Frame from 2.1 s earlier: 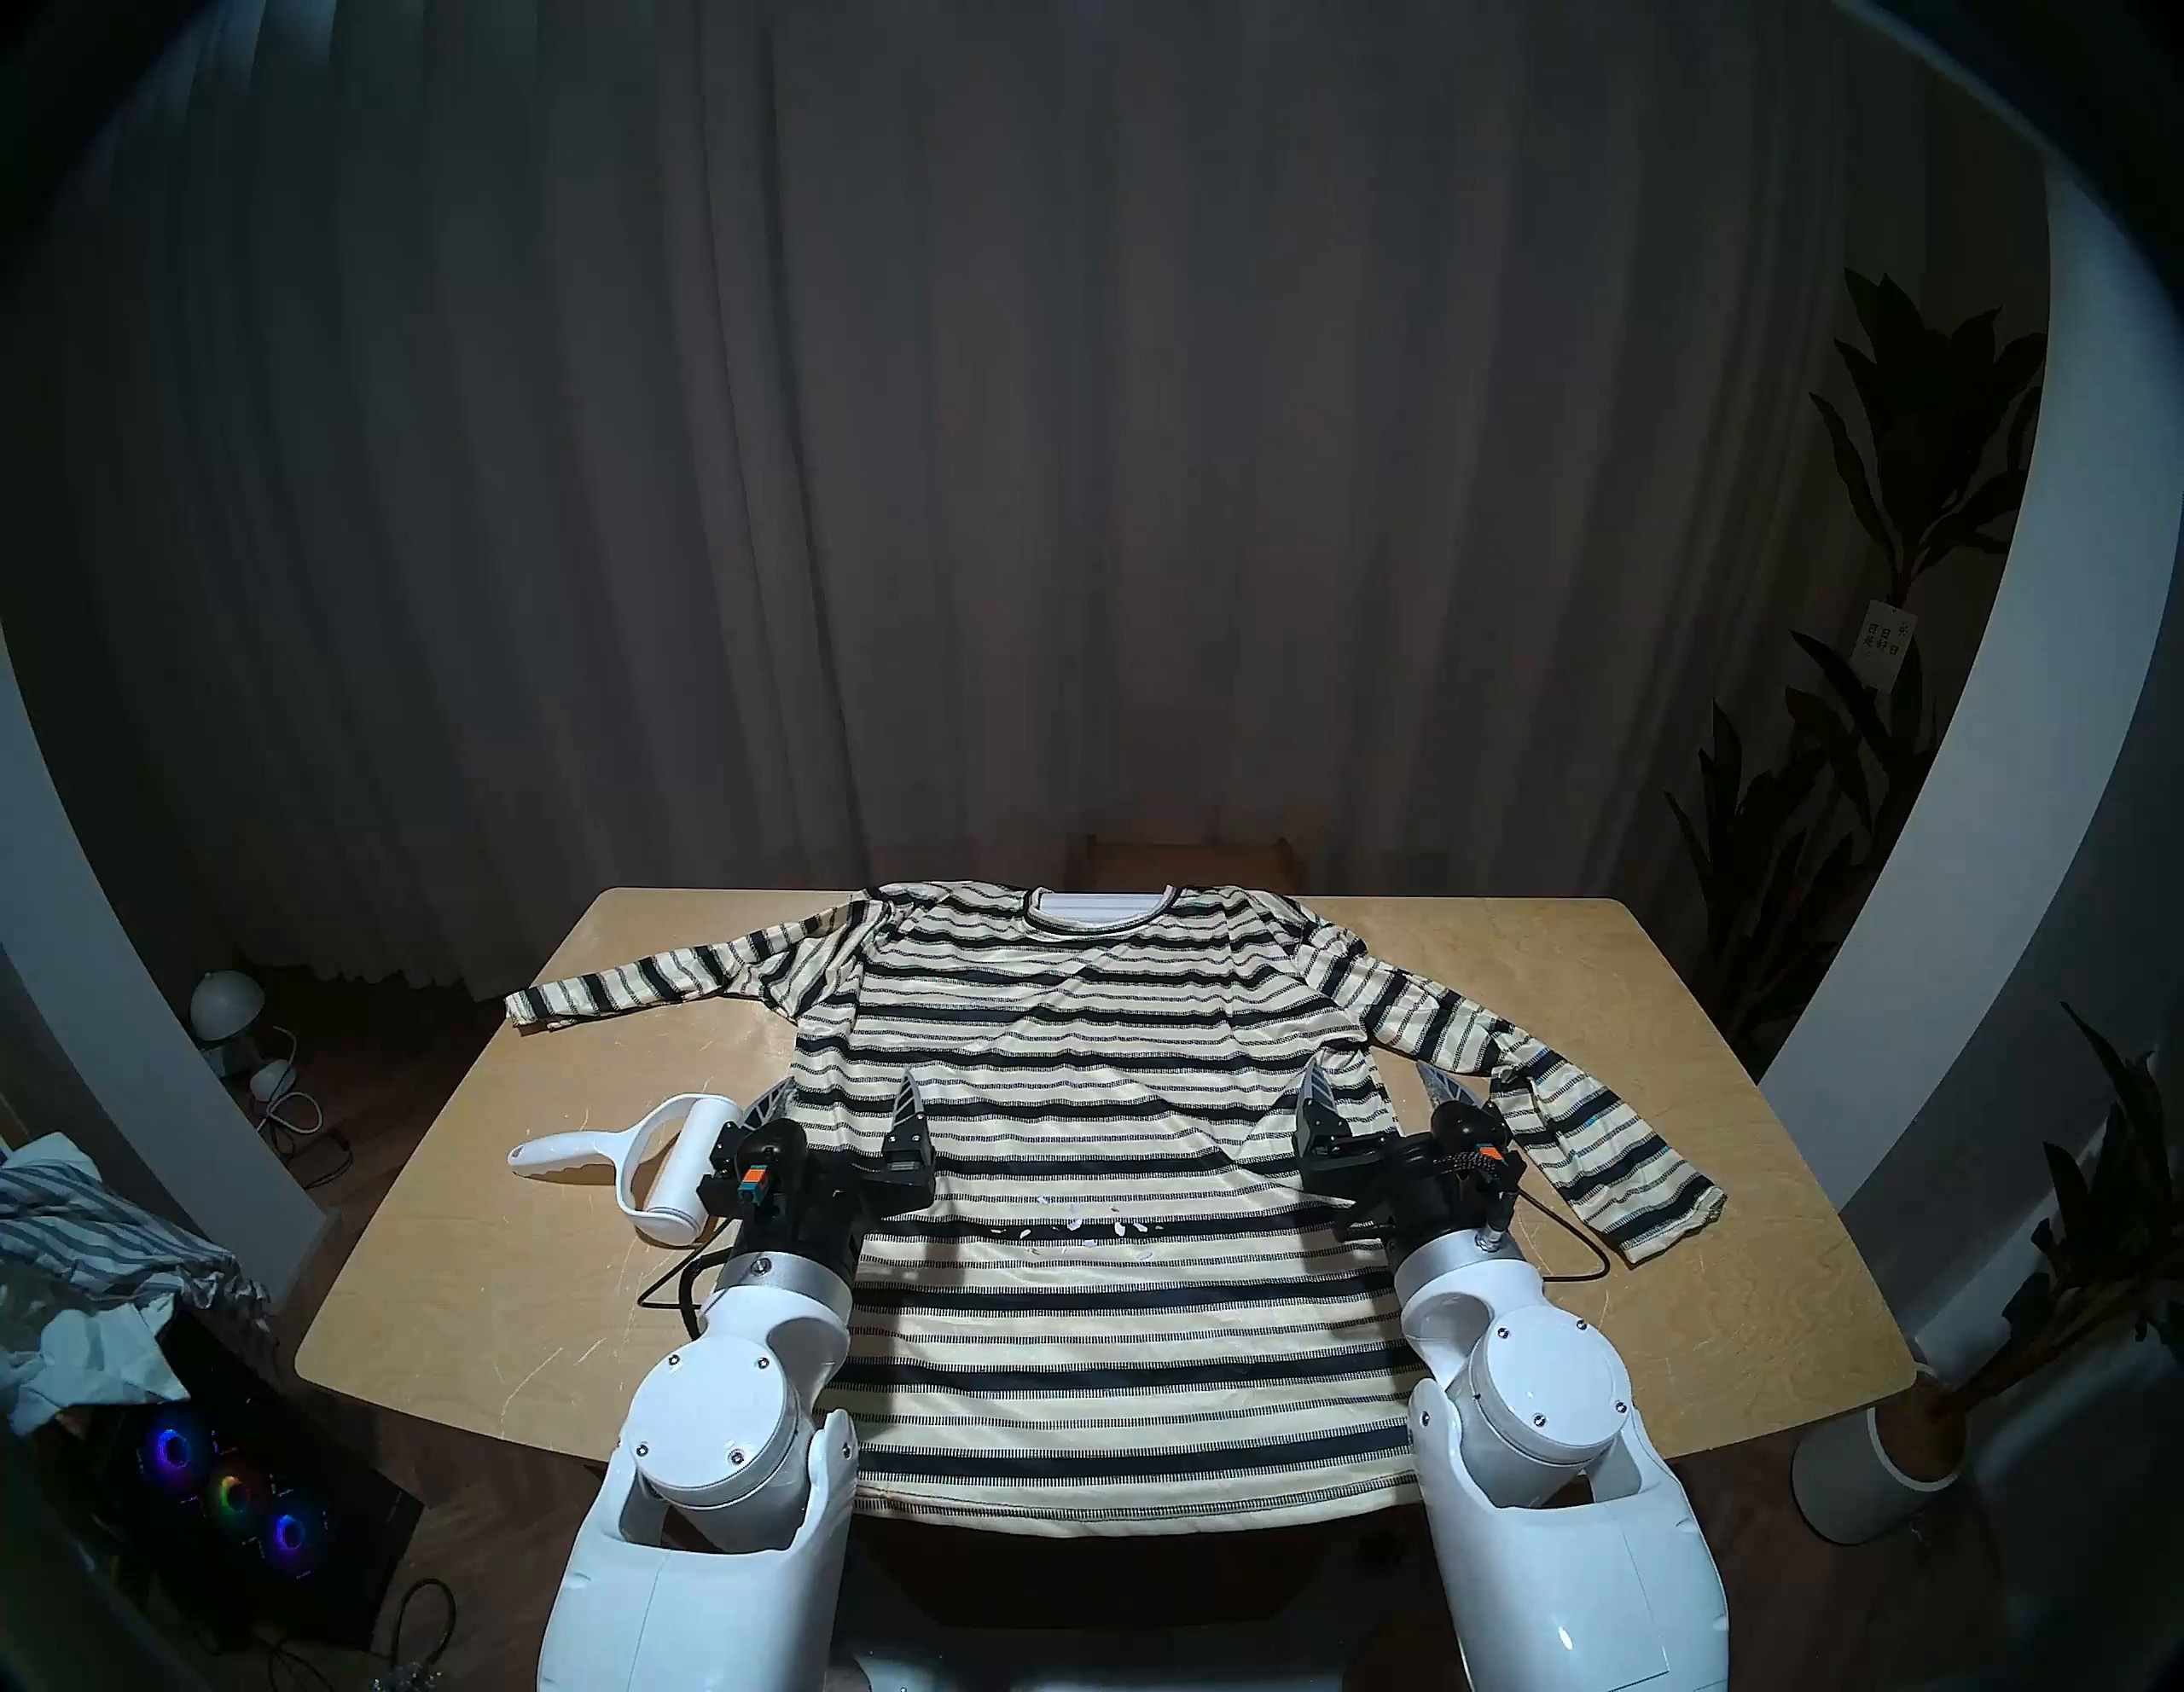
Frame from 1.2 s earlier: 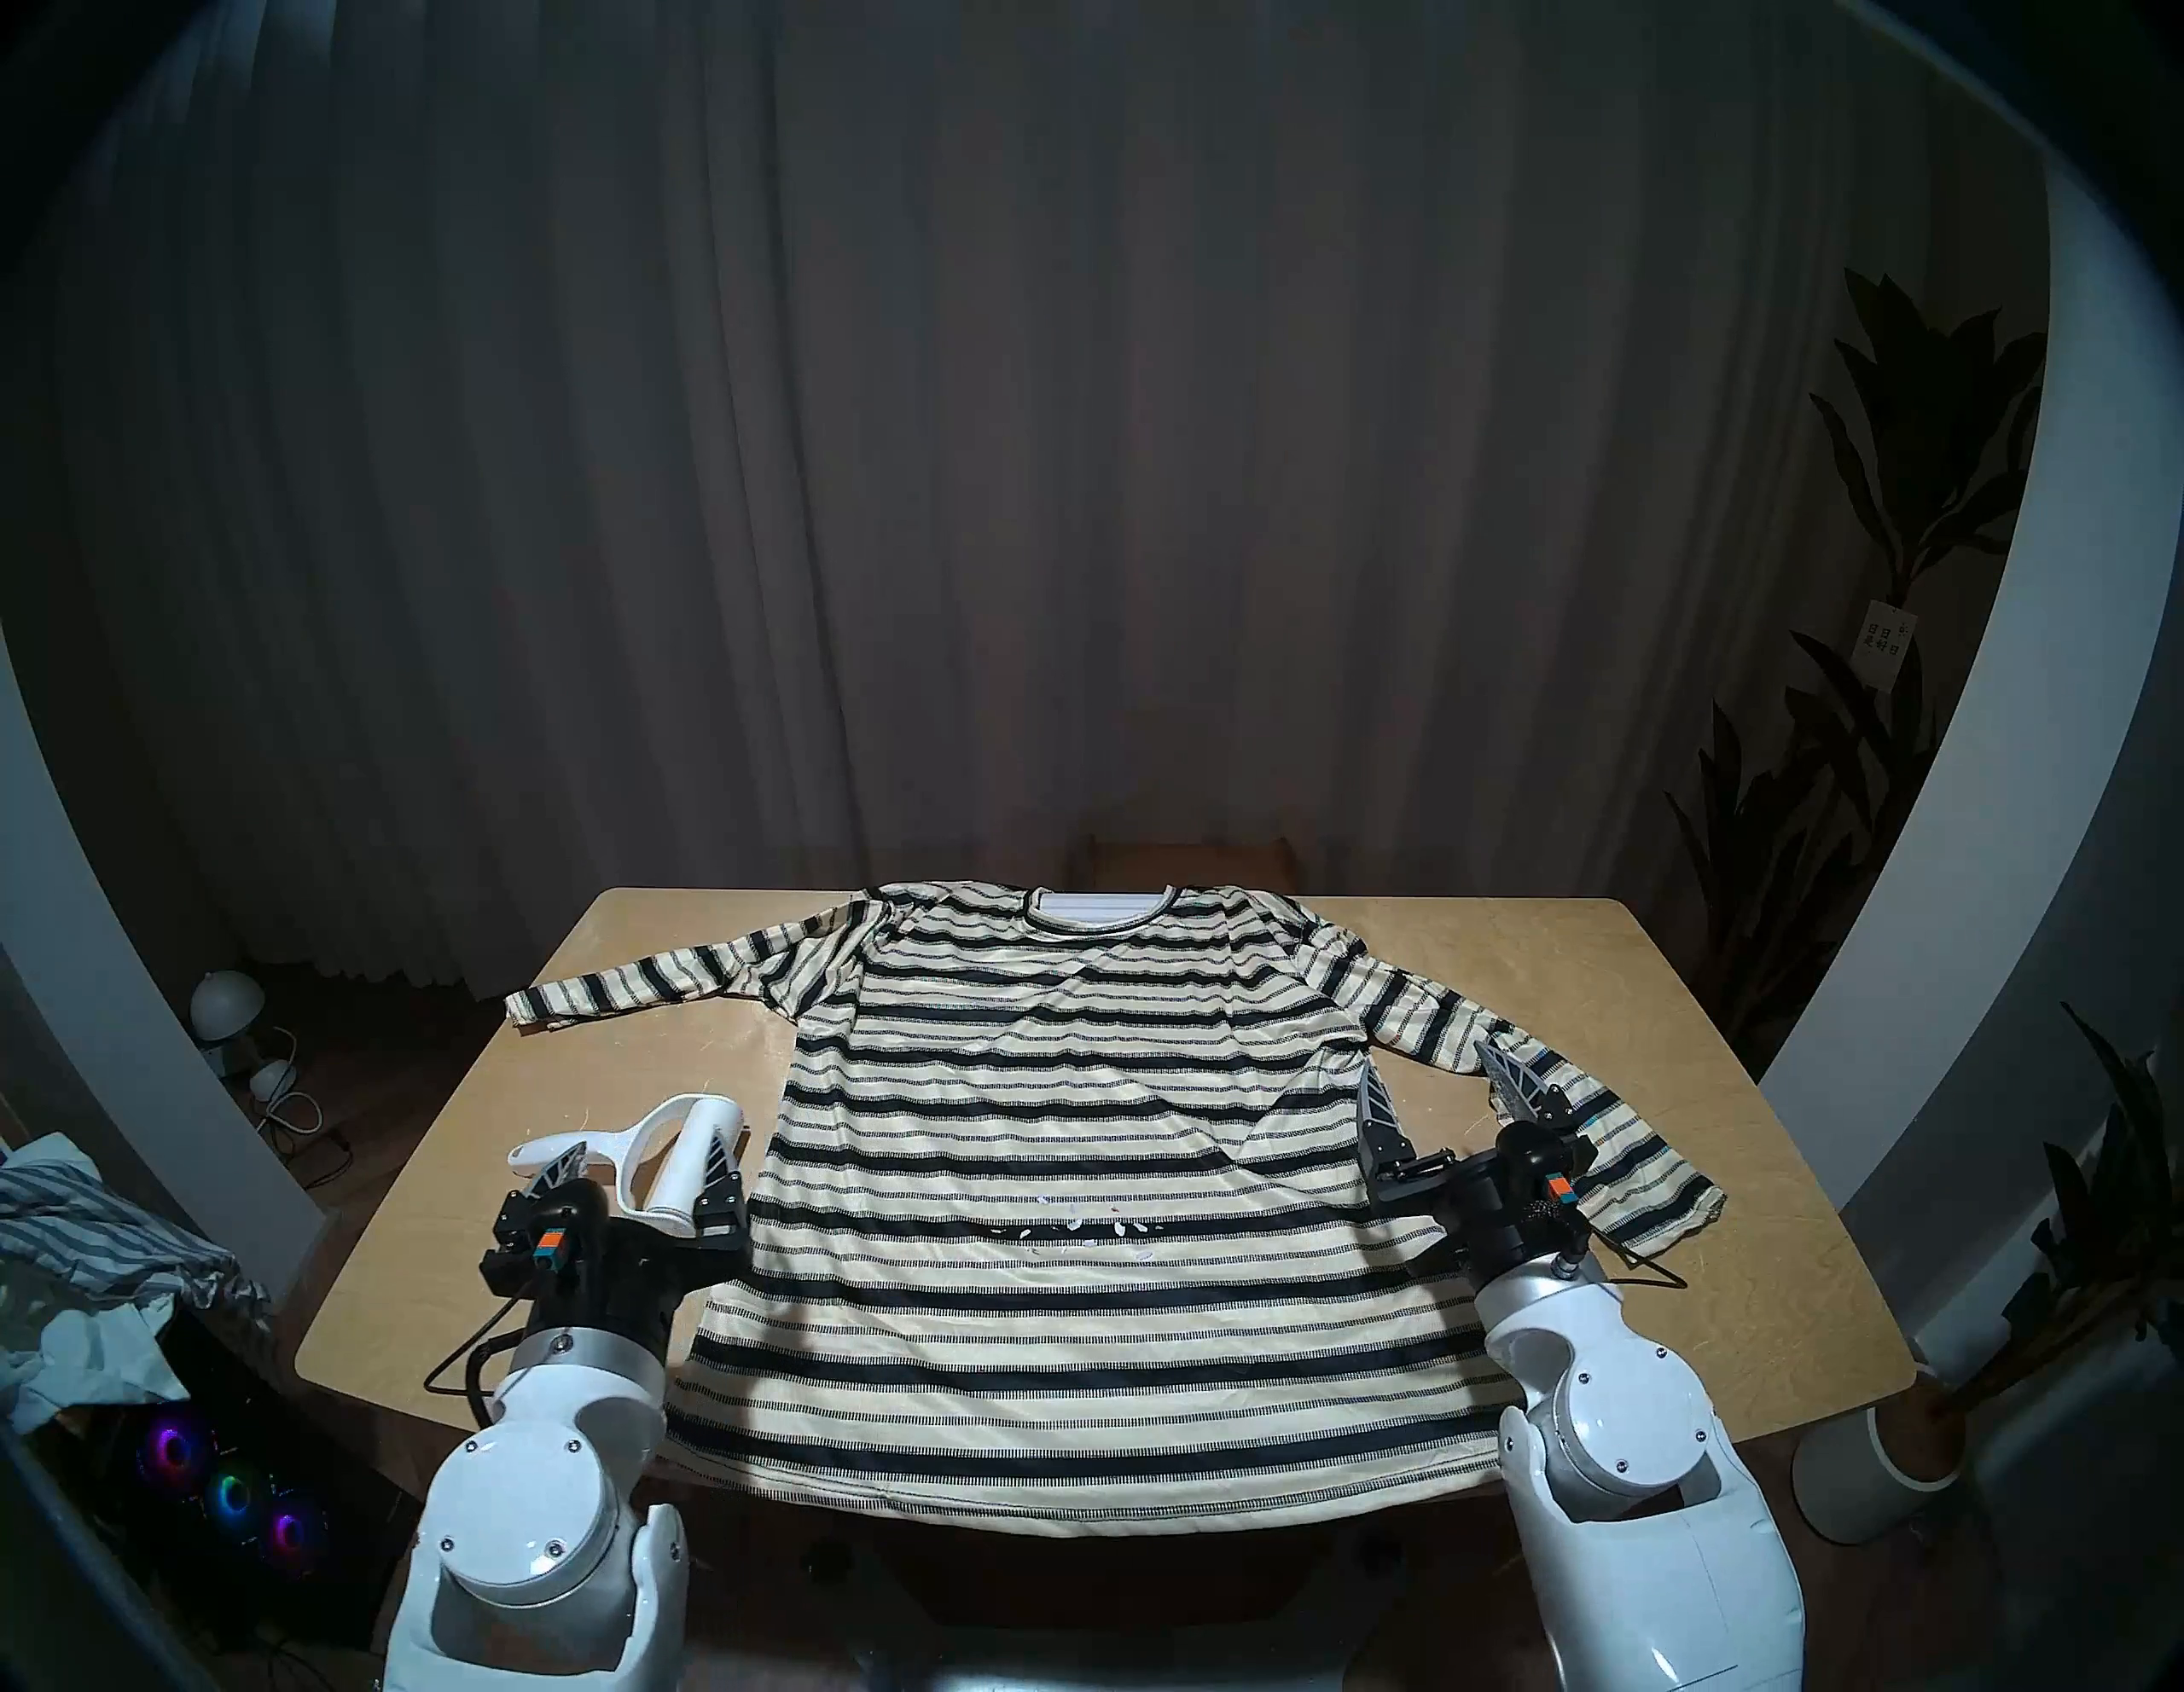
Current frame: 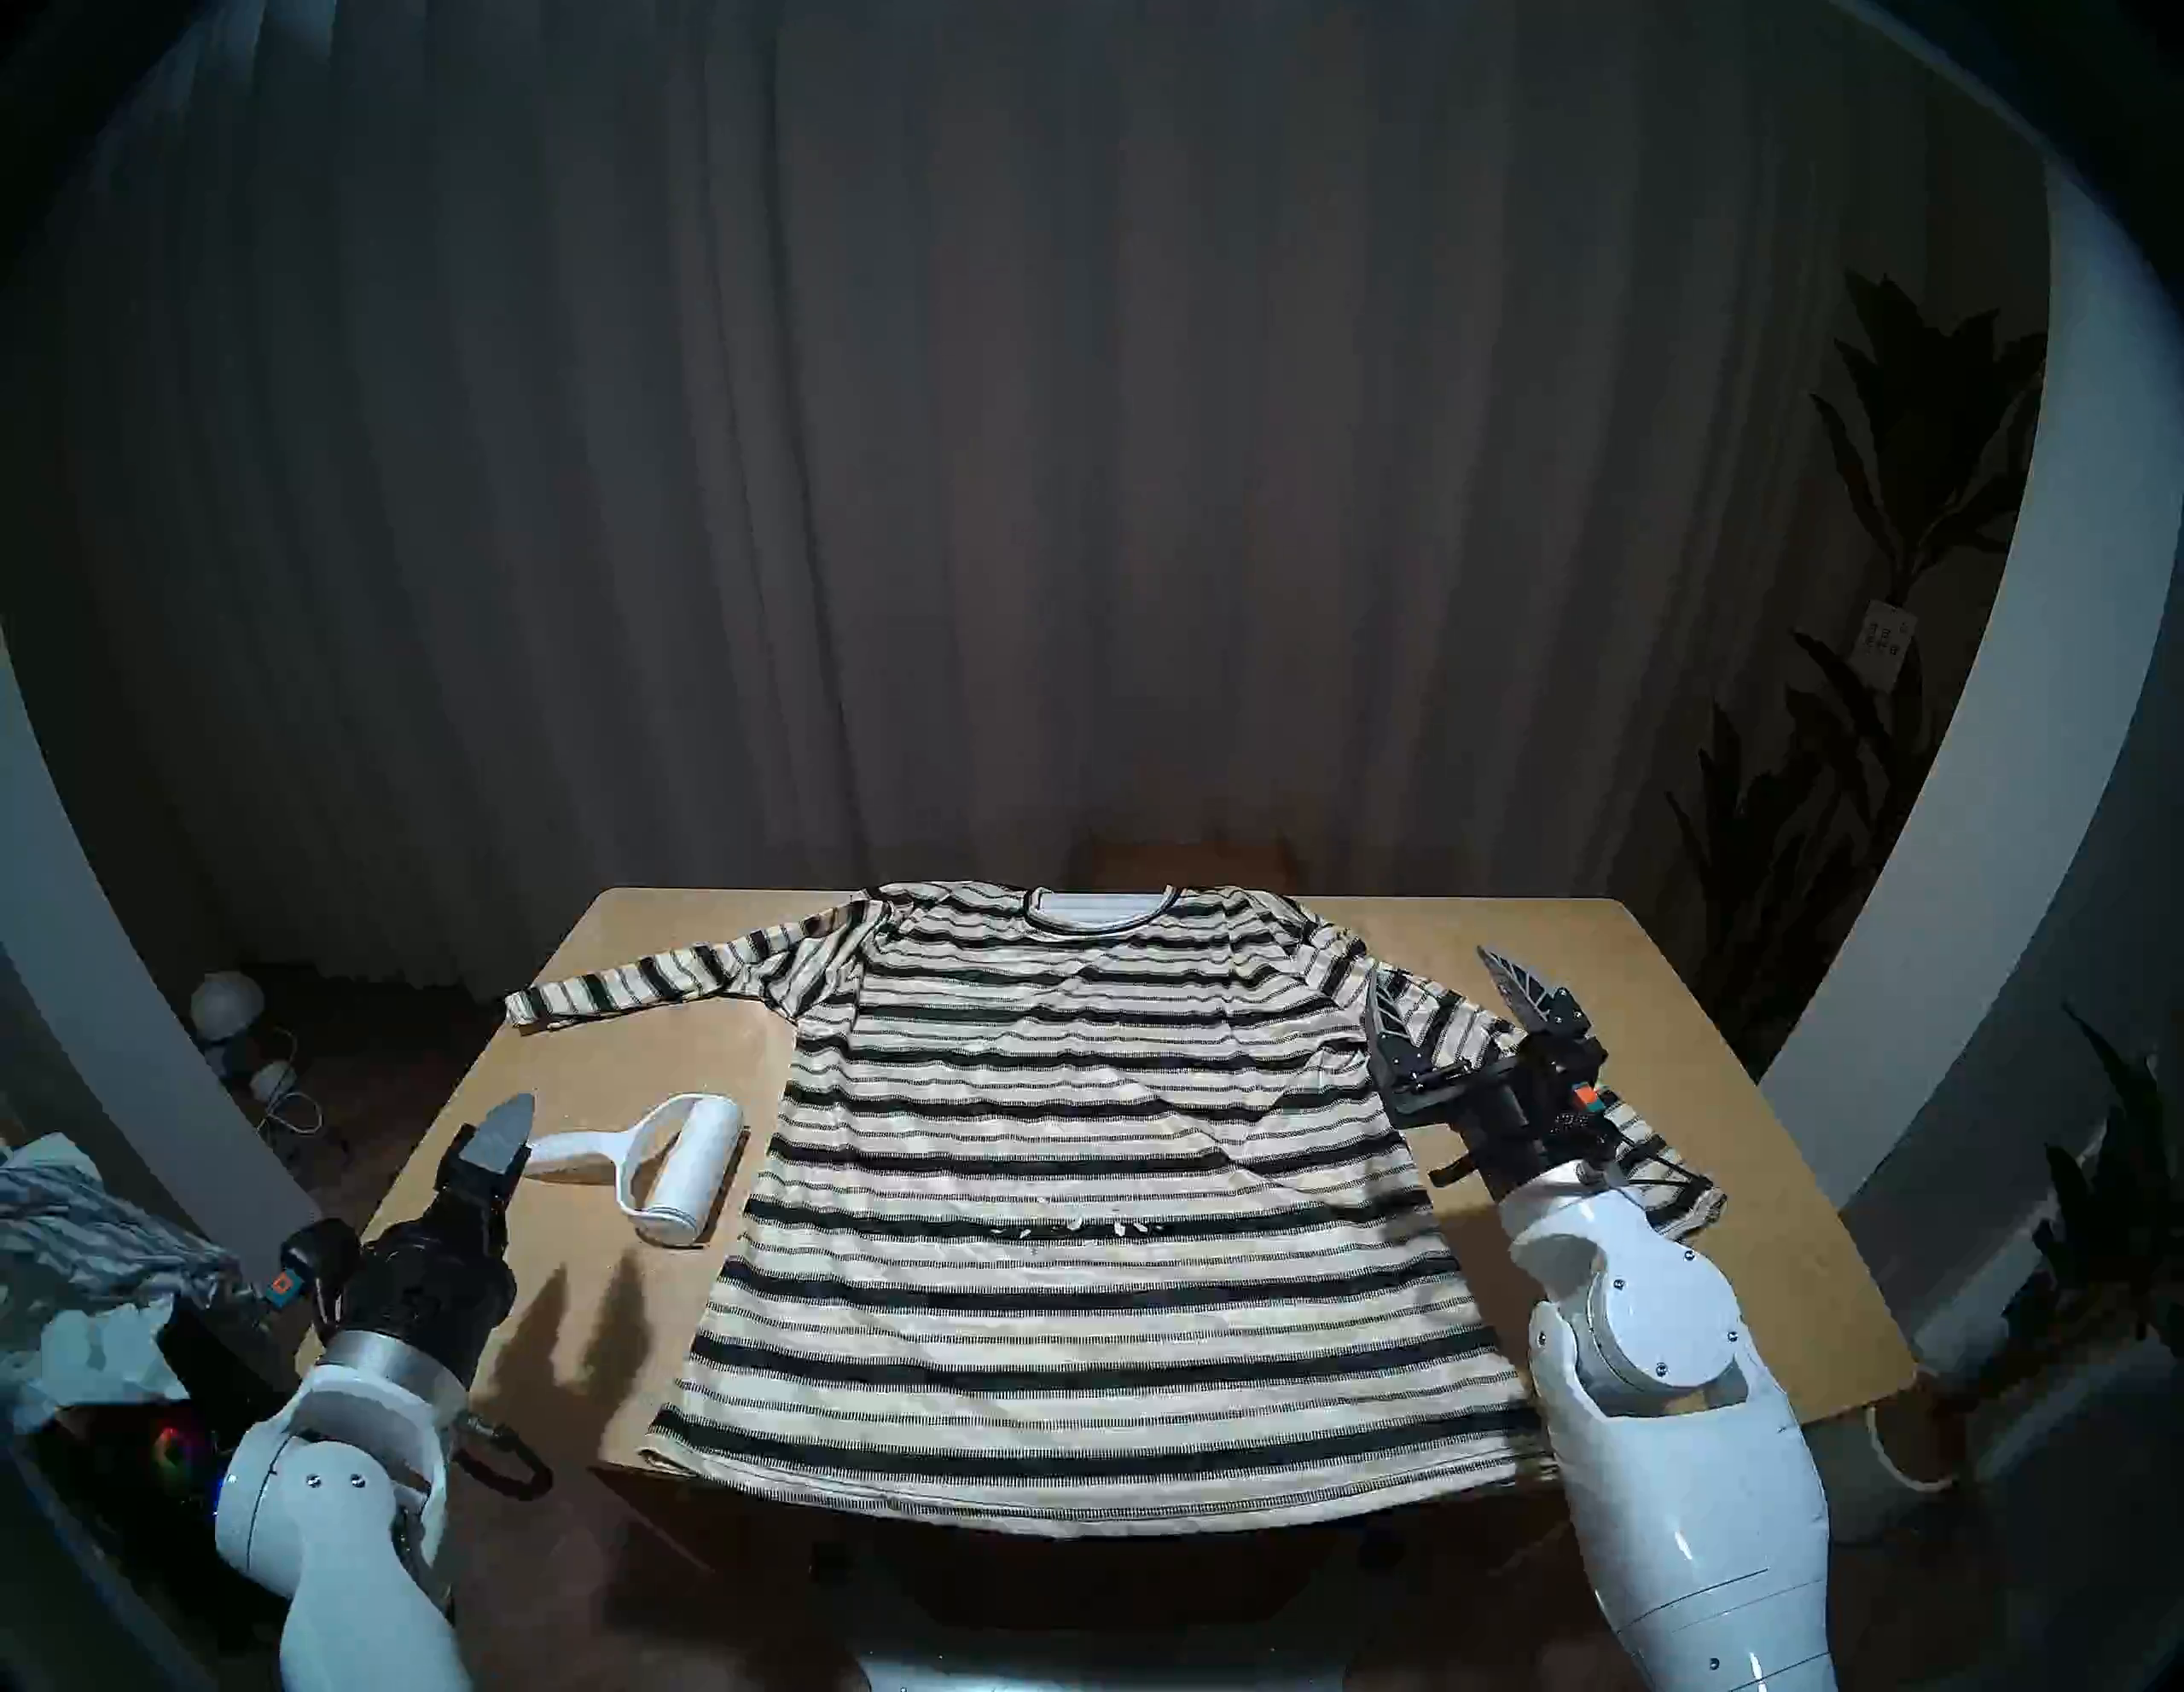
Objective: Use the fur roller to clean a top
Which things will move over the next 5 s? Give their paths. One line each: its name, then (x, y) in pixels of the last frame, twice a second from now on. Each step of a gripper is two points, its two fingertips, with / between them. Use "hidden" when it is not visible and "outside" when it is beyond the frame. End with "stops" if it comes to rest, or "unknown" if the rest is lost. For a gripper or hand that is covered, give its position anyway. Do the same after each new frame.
robot's left gripper: (505, 1180)/(531, 1103) (554, 1177)/(542, 1103) (545, 1182)/(536, 1103) (554, 1200)/(545, 1116) (572, 1209)/(568, 1122) (594, 1194)/(593, 1107) (593, 1188)/(593, 1102) (608, 1186)/(606, 1100) (596, 1170)/(594, 1088) (590, 1156)/(586, 1075) (591, 1146)/(587, 1067)
robot's right gripper: (1473, 950)/(1374, 973) (1498, 994)/(1397, 1004) (1516, 995)/(1412, 1001) (1505, 993)/(1400, 998) stops

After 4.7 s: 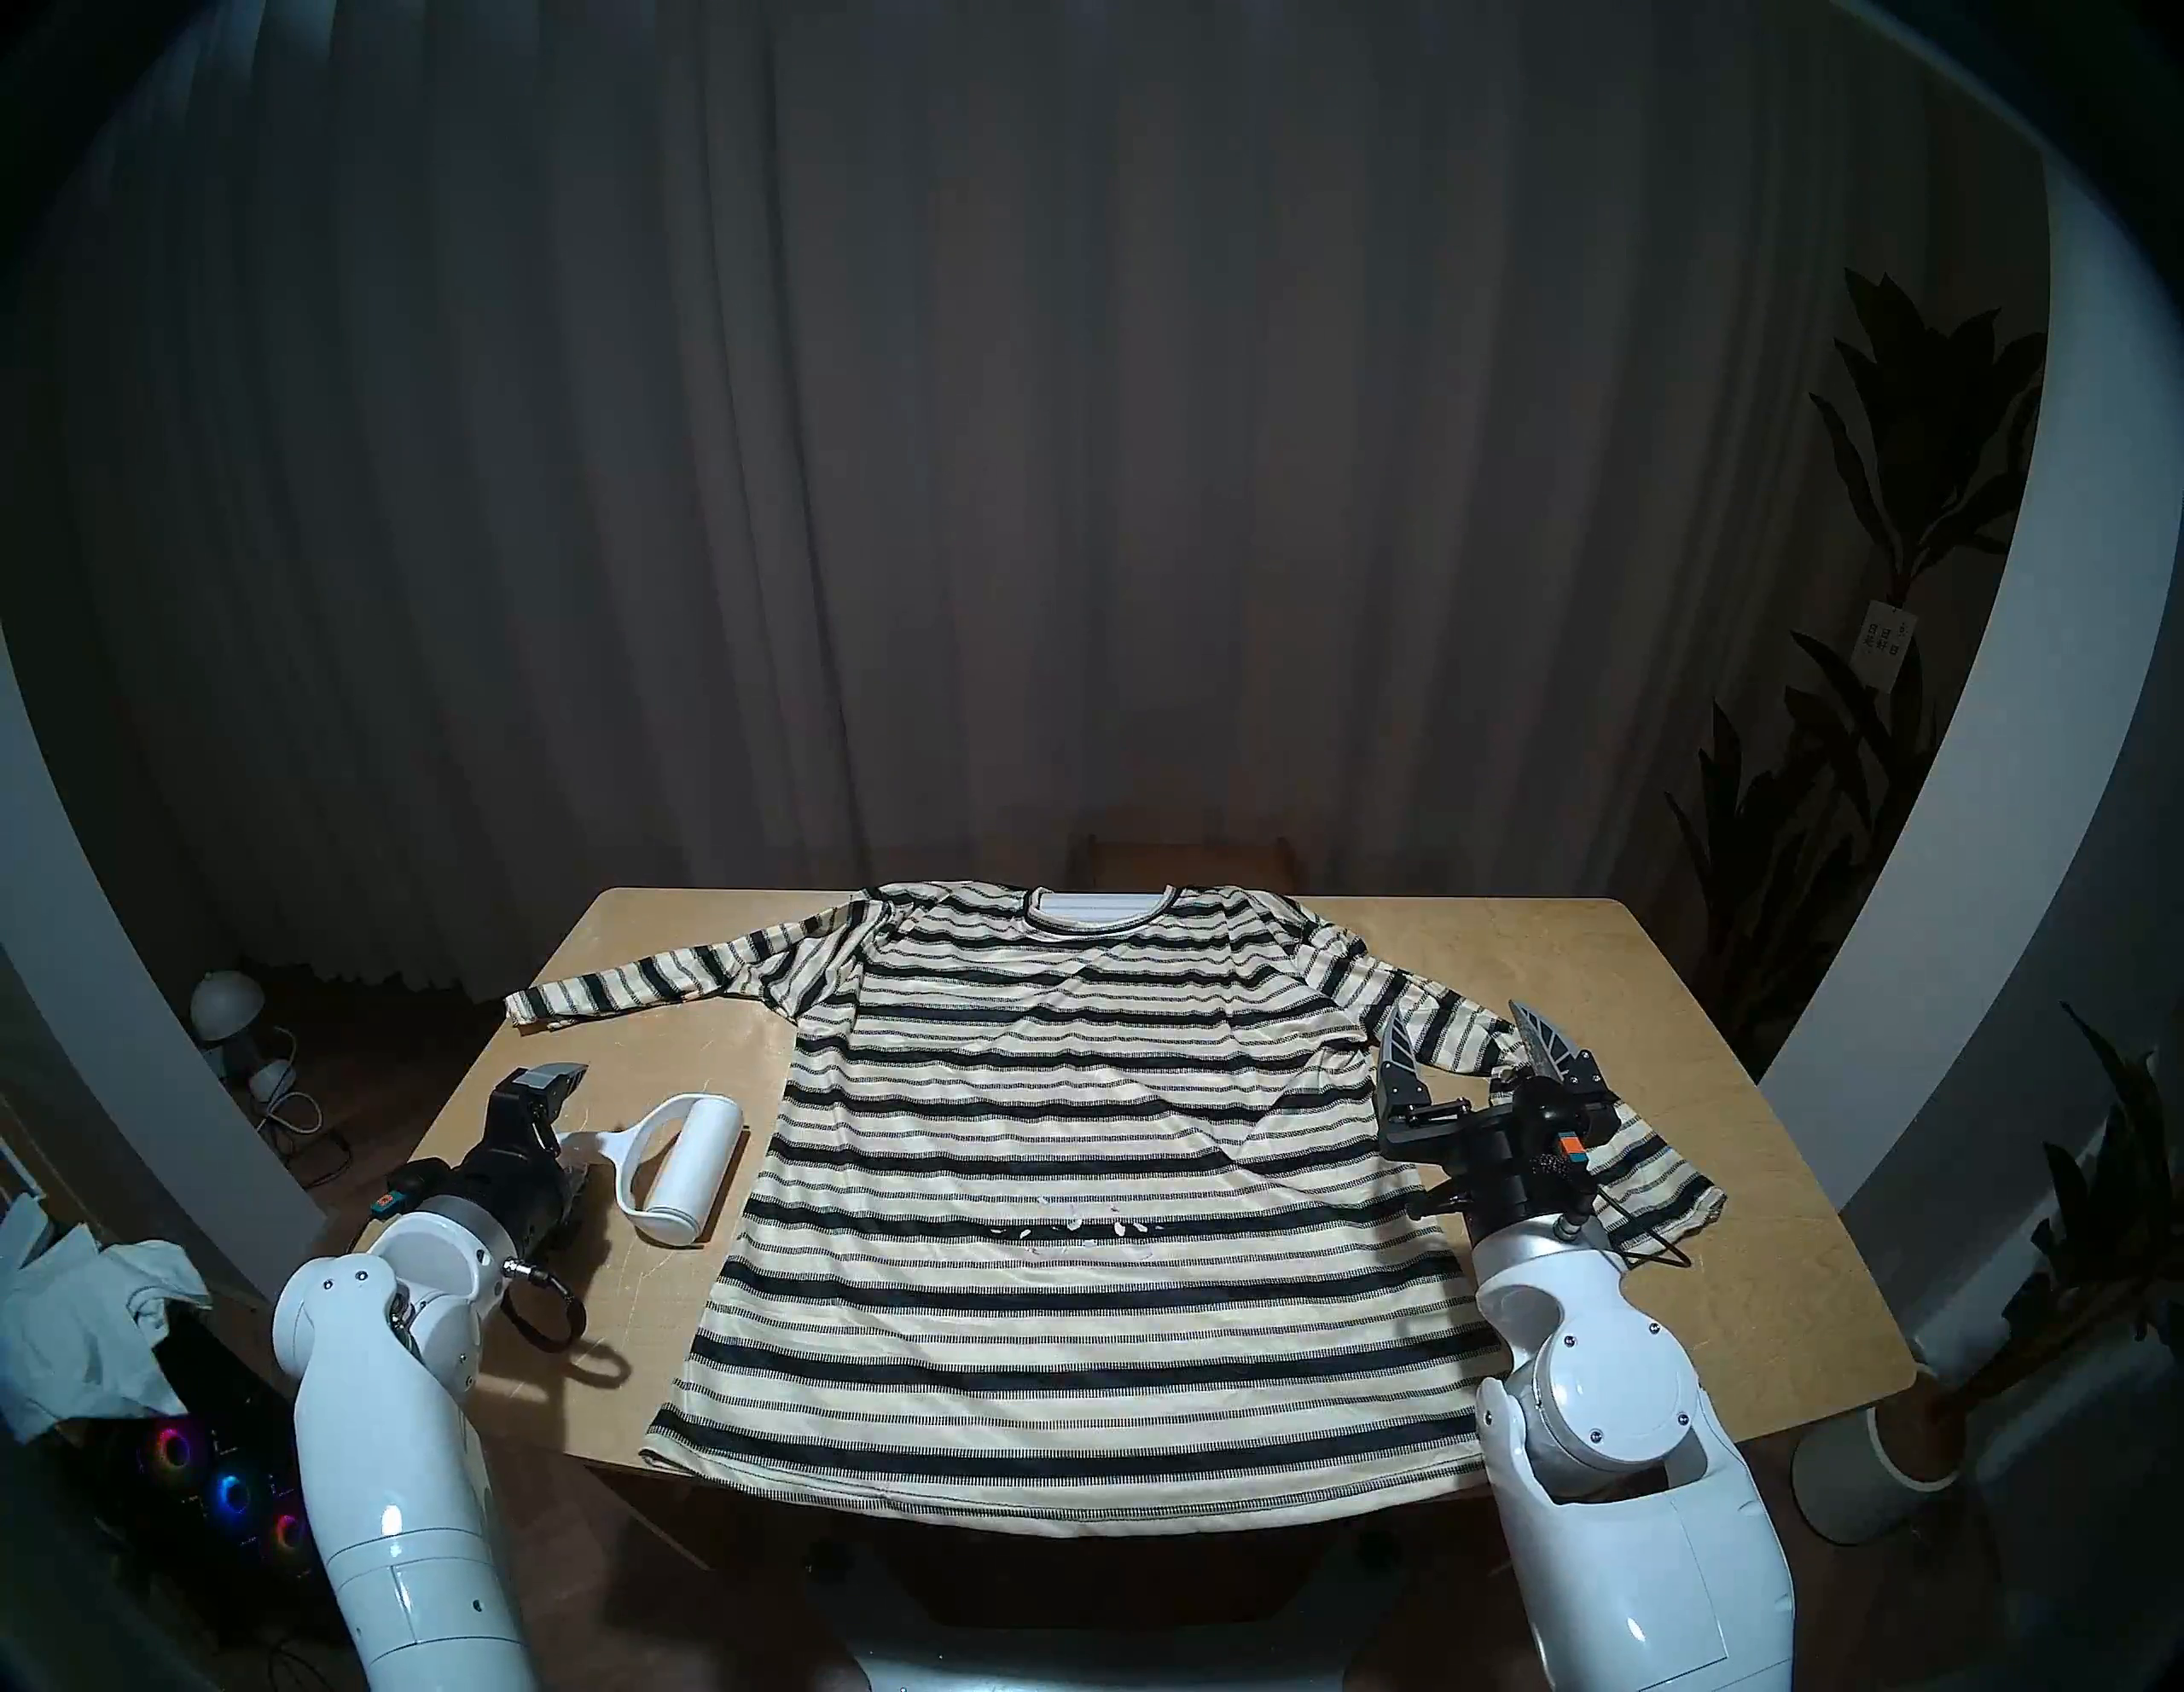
white lint roller: (652, 1163) (650, 1160) (649, 1158) (656, 1142) (669, 1117) (682, 1092) (755, 1083) (853, 1095) (897, 1096) (927, 1093) (961, 1102)
robot's left gripper: (590, 1152)/(586, 1072) (596, 1150)/(591, 1072) (594, 1126)/(593, 1097) (596, 1107)/(594, 1094) (566, 1046)/(565, 1036) (627, 1032)/(625, 1021) (697, 1025)/(695, 1014) (795, 1037)/(794, 1026) (844, 1044)/(843, 1033) (864, 1038)/(862, 1027) (888, 1053)/(887, 1042)
robot's right gripper: (1504, 1003)/(1395, 1008) (1501, 1003)/(1393, 1008) (1512, 999)/(1403, 1003) (1532, 999)/(1424, 1000) (1531, 1039)/(1423, 1049) (1504, 1083)/(1410, 1101) (1501, 1091)/(1412, 1115) (1476, 1073)/(1387, 1101) (1444, 1064)/(1360, 1104) (1458, 1067)/(1377, 1115) (1431, 1077)/(1353, 1133)

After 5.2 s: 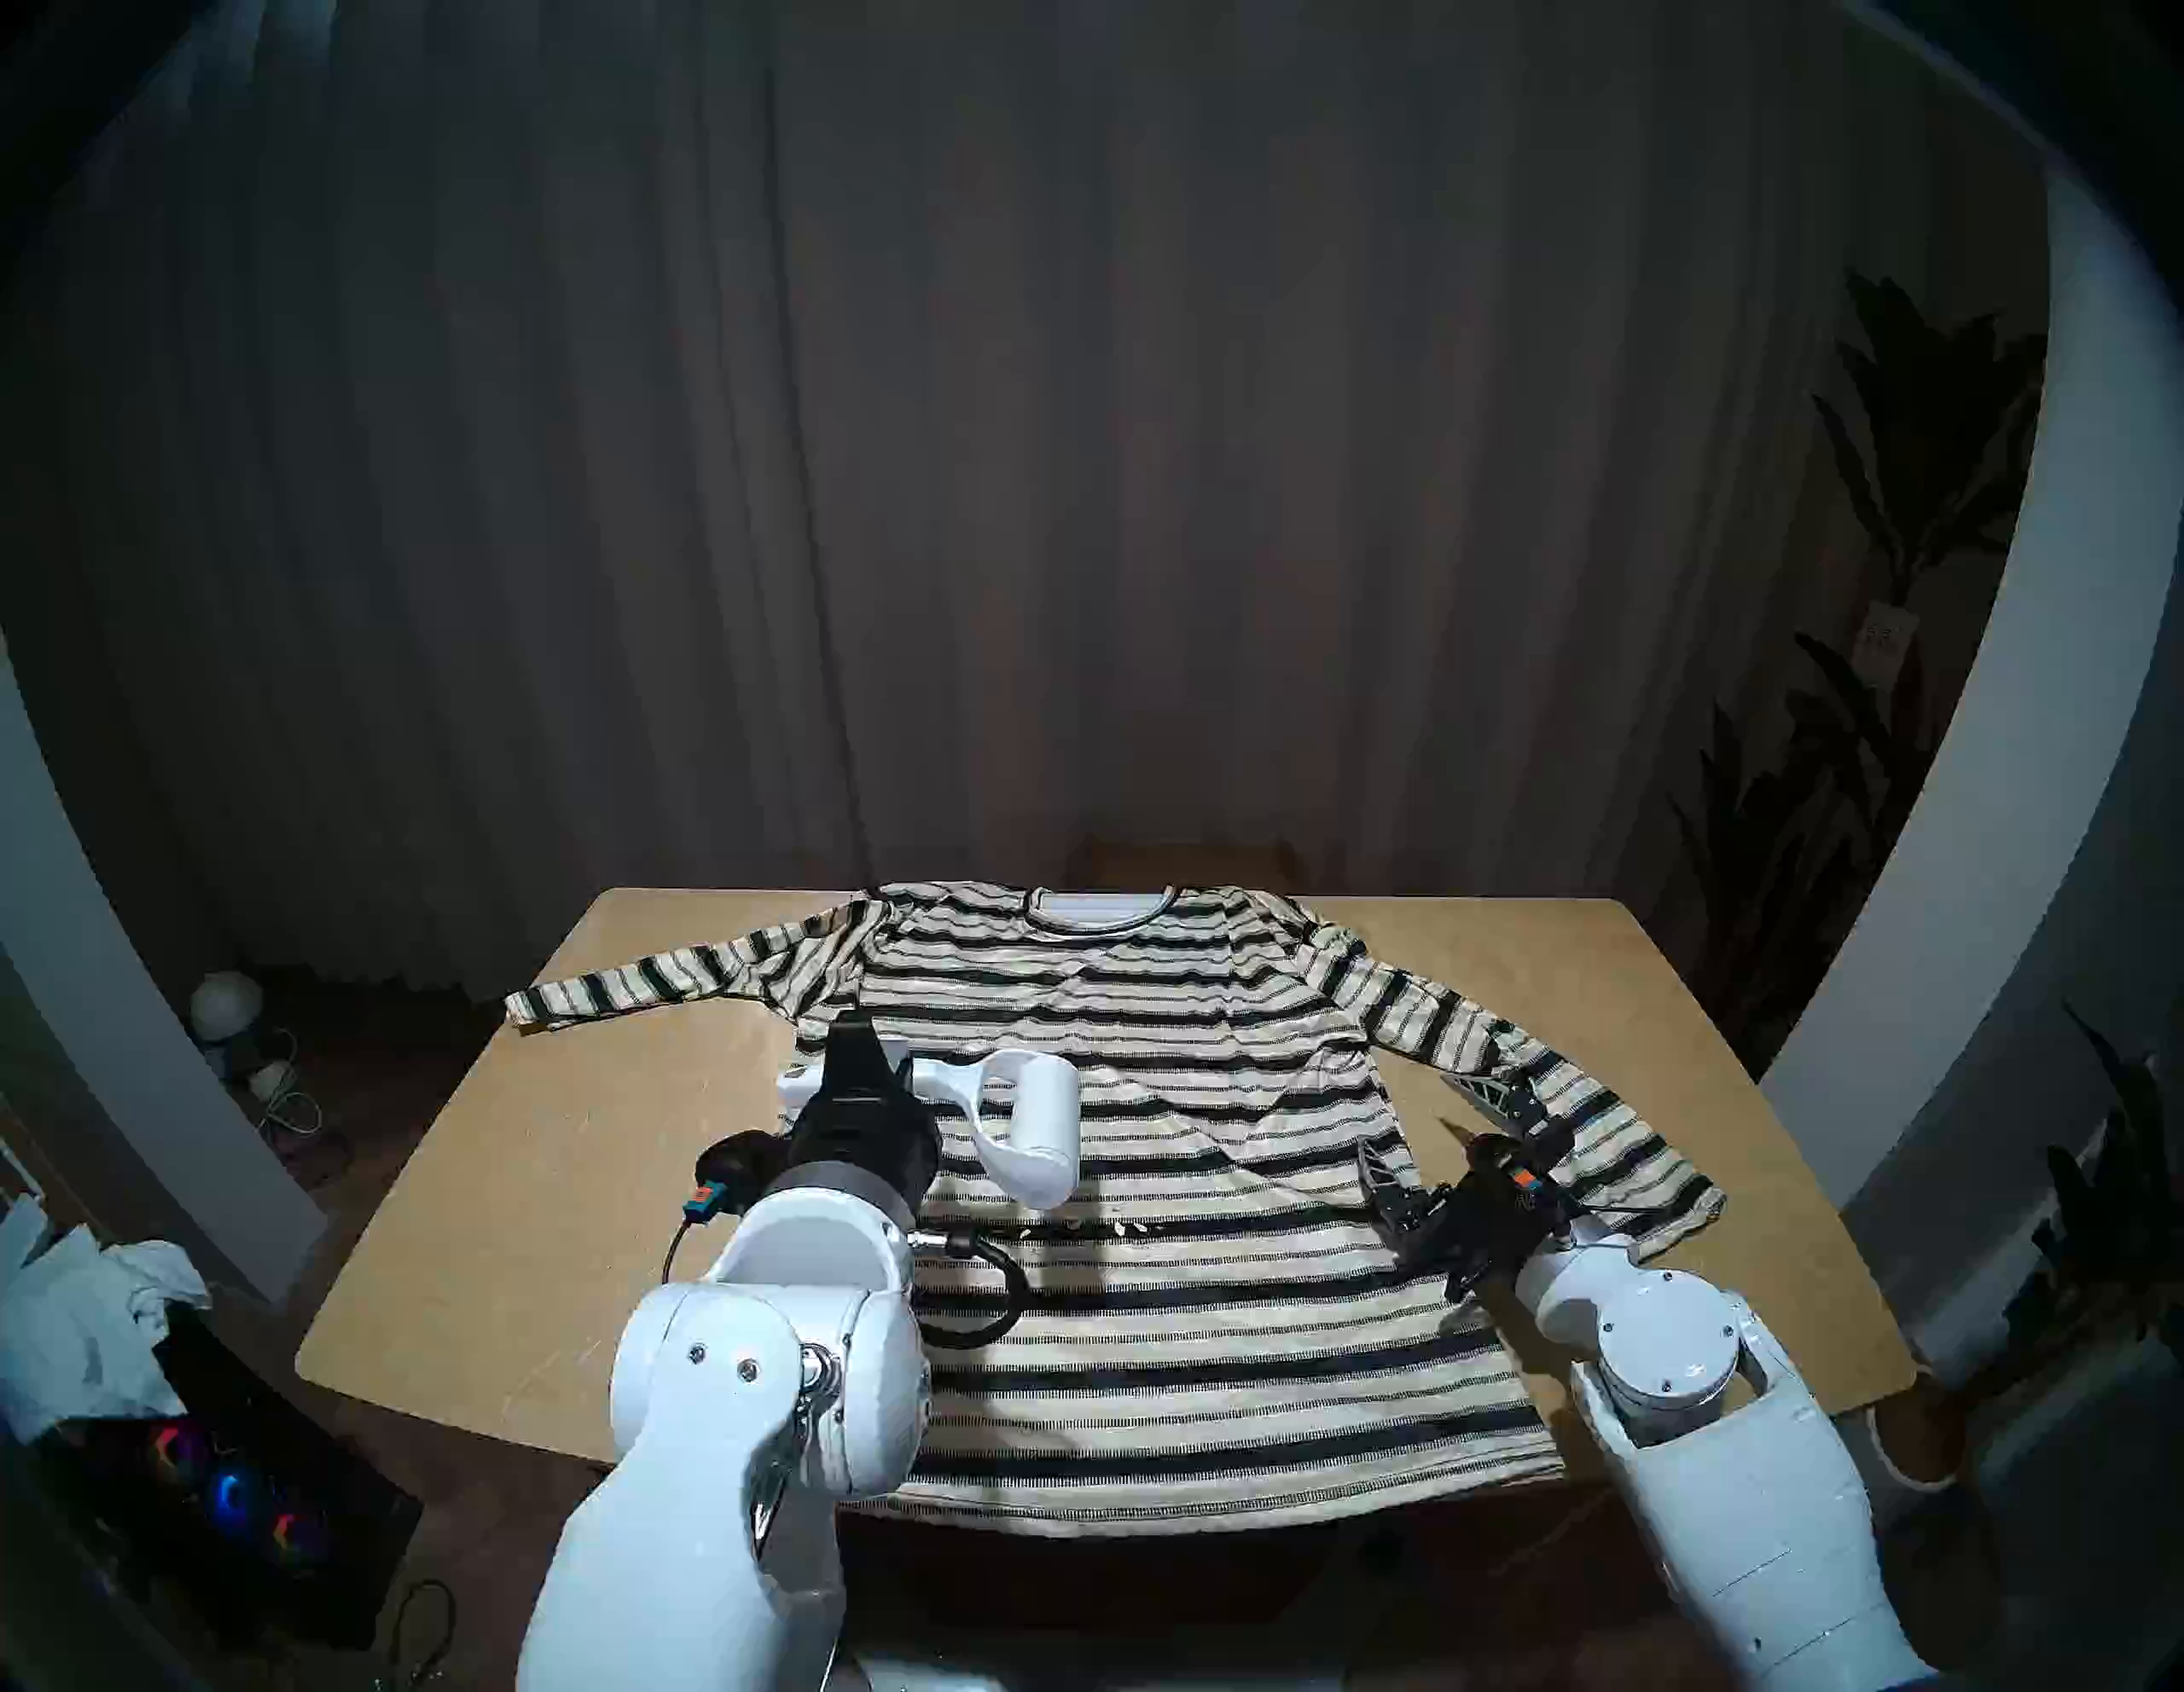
white lint roller: (976, 1109) (1037, 1139) (1078, 1139) (1087, 1156) (1109, 1158) (1124, 1164) (1131, 1167) (1133, 1172) (1119, 1185) (1104, 1191) (1077, 1193)
robot's left gripper: (908, 1056)/(907, 1045) (970, 1083)/(970, 1073) (1023, 1064)/(1026, 1056) (1044, 1091)/(1050, 1085) (1075, 1083)/(1081, 1076) (1084, 1095)/(1089, 1089) (1086, 1095)/(1092, 1089) (1091, 1106)/(1096, 1100) (1074, 1112)/(1079, 1106) (1060, 1122)/(1065, 1116) (1020, 1129)/(1026, 1122)

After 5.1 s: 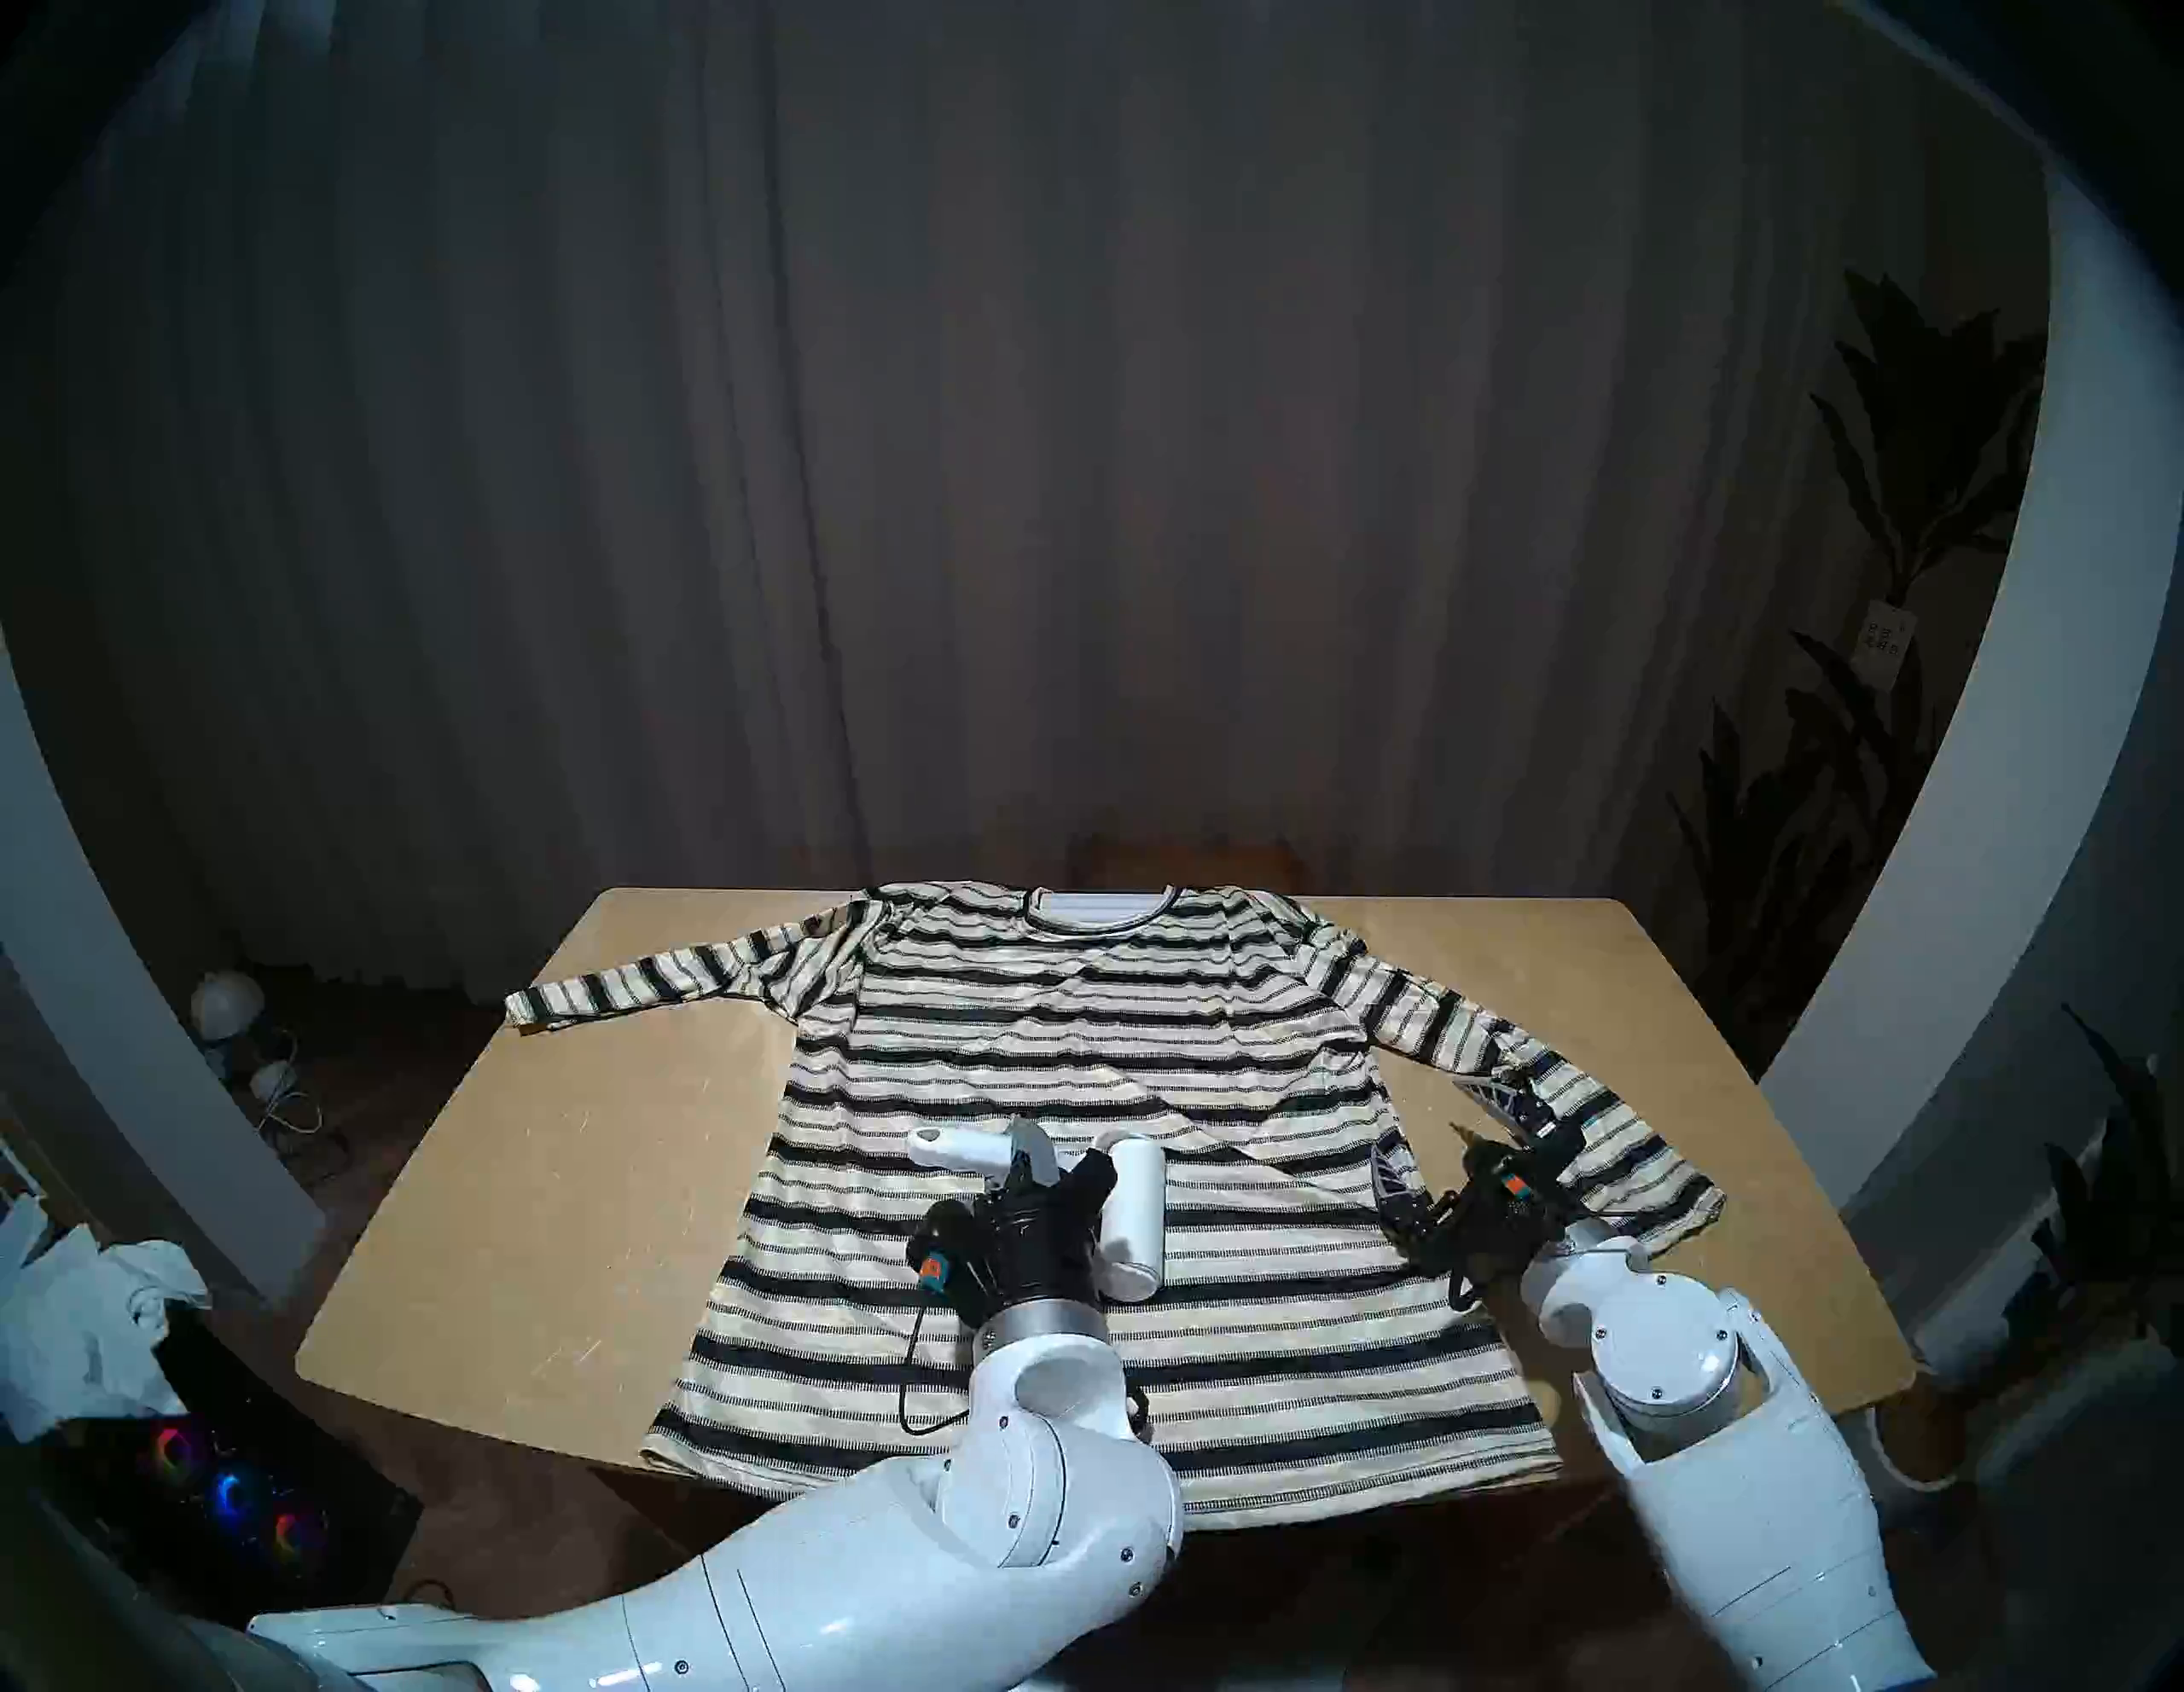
white lint roller: (1071, 1194) (1055, 1194) (1034, 1194) (1012, 1194) (990, 1194) (943, 1195) (897, 1196) (853, 1197) (816, 1197) (782, 1196) (747, 1193)
robot's left gripper: (1014, 1130)/(1021, 1123) (991, 1134)/(998, 1126) (967, 1134)/(974, 1126) (947, 1139)/(954, 1130) (918, 1147)/(926, 1138) (874, 1154)/(882, 1143) (826, 1154)/(834, 1142) (777, 1154)/(785, 1143) (737, 1156)/(746, 1145) (701, 1153)/(711, 1142) (666, 1151)/(676, 1139)

